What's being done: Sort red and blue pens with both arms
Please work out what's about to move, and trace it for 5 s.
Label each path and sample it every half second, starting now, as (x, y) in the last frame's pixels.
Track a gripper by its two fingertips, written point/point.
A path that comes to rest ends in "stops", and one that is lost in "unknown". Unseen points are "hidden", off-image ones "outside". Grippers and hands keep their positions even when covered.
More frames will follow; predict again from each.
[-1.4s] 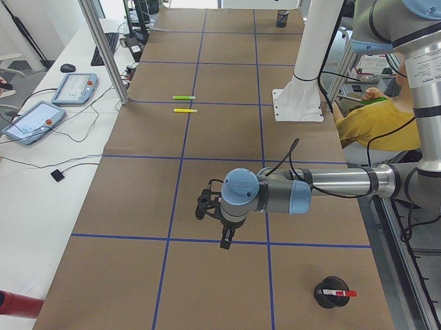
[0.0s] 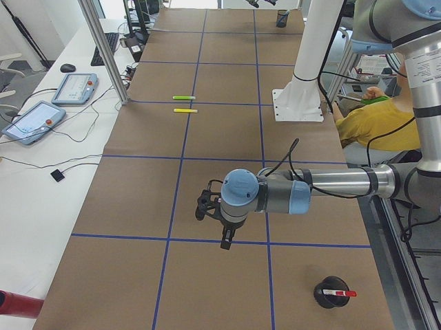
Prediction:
robot's right gripper: (276, 5)/(268, 1) (257, 6)/(250, 0) (242, 10)/(236, 3) (226, 4)/outside outside (224, 1)/outside (228, 3)/outside (231, 11)/(231, 4) (232, 12)/(232, 6) stops

